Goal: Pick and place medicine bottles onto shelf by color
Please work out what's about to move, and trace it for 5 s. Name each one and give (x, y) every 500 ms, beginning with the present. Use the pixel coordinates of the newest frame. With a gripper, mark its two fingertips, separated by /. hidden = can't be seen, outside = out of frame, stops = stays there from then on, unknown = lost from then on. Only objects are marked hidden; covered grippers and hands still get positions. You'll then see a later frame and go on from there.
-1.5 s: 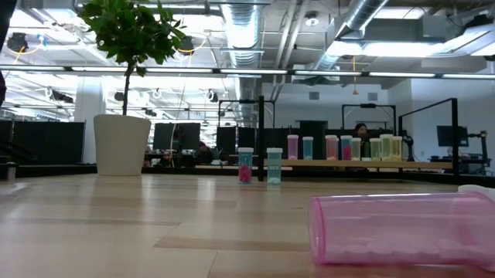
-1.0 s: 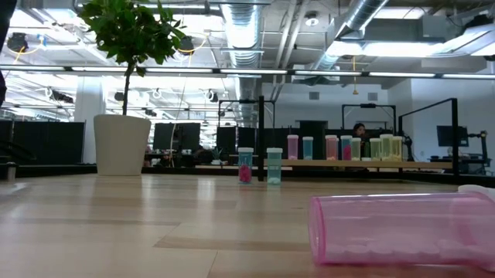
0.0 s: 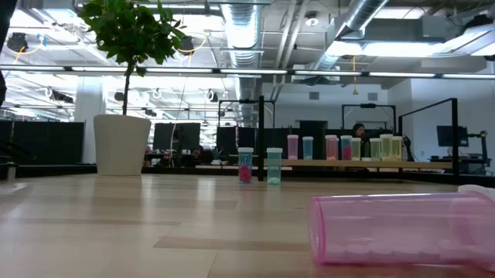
robot's left gripper: outside outside outside outside outside outside (295, 19)/(300, 13) (247, 71)/(257, 61) (195, 75)/(201, 71) (212, 70)/(225, 62) (202, 72)/(216, 66)
robot's right gripper: outside outside outside outside outside outside outside (353, 15)/(351, 27) (362, 63)/(354, 63) (334, 124)/(323, 120) (337, 170)/(323, 165)

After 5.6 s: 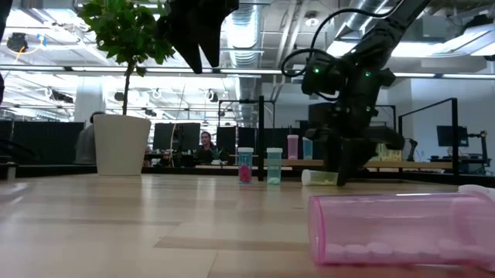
yellow pill bottle: (320, 178) (324, 125) (341, 64) (339, 21) (325, 10) (326, 1) (326, 1) (326, 1) (327, 2) (306, 39) (308, 71)
robot's left gripper: (200, 74)/(214, 68) (215, 73)/(229, 69) (292, 28)/(300, 25) outside outside (313, 1)/outside outside outside (314, 0)/outside (297, 41)/(303, 36) (299, 71)/(307, 66)
robot's right gripper: (339, 188)/(327, 184) (330, 143)/(325, 142) (357, 72)/(354, 74) (347, 19)/(343, 22) (338, 21)/(333, 23) (336, 7)/(330, 9) (335, 7)/(330, 10) (335, 9)/(330, 11) (351, 27)/(343, 28) (395, 42)/(388, 42) (409, 45)/(407, 45)

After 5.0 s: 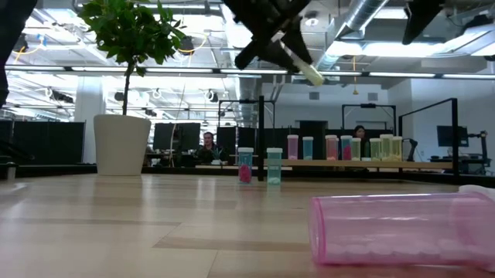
yellow pill bottle: (308, 71) (305, 78) (307, 76) (313, 69) (296, 81) (255, 105) (211, 131) (197, 158) (197, 164) stops
robot's left gripper: (299, 71)/(307, 66) (297, 76)/(304, 71) (299, 73)/(307, 68) (305, 66)/(312, 61) (293, 76)/(301, 71) (244, 100)/(252, 96) (199, 126)/(206, 125) (191, 155)/(199, 155) (191, 158)/(200, 159) (187, 147)/(202, 148) (139, 88)/(149, 88)
robot's right gripper: (409, 45)/(407, 45) (426, 45)/(433, 43) (430, 48)/(440, 45) (425, 52)/(435, 49) (415, 55)/(423, 52) (405, 54)/(414, 54) (392, 58)/(400, 58) (390, 61)/(397, 61) (390, 61)/(397, 61) (390, 61)/(397, 61) (395, 62)/(403, 62)

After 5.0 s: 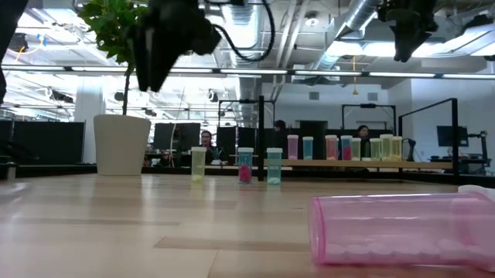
robot's left gripper: (139, 88)/(149, 88) (20, 46)/(47, 52) outside outside outside outside outside outside/(52, 34) outside outside outside
robot's right gripper: (395, 62)/(403, 62) (403, 68)/(411, 69) (414, 78)/(419, 79) (413, 71)/(418, 74) (412, 71)/(417, 74) (405, 69)/(411, 73) stops

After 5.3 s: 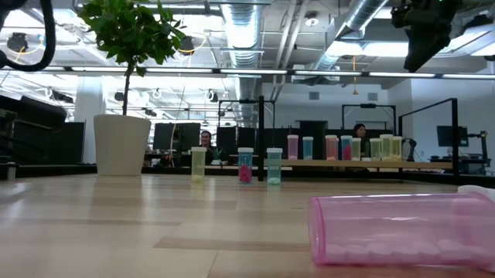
orange pill bottle: hidden hidden (139, 143) (213, 103) (272, 53) (283, 18) (295, 8) (313, 26) (335, 76) (357, 127) (349, 150)
robot's left gripper: outside outside (108, 166)/(137, 151) (234, 128)/(250, 111) (275, 62)/(288, 46) (290, 13)/outside (301, 11)/outside (335, 6)/outside (387, 58)/(406, 48) (368, 117)/(389, 114) (334, 152)/(353, 150)

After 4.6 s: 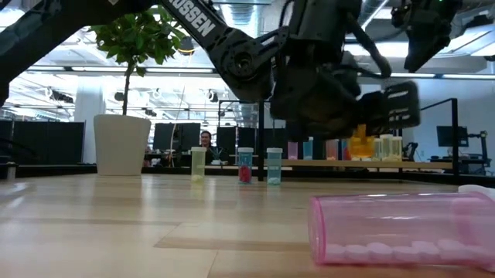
orange pill bottle: (361, 137) (346, 153) (332, 166) (332, 166) (340, 167) (340, 167) (341, 167) (341, 167) (341, 167) hidden hidden
robot's left gripper: (357, 128)/(377, 126) (331, 157)/(350, 155) (325, 164)/(345, 162) (317, 160)/(348, 158) (330, 144)/(377, 136) (291, 110)/(342, 96) (350, 26)/outside (360, 130)/outside (348, 186)/(473, 189) (345, 221)/(462, 275) (359, 217)/(406, 249)

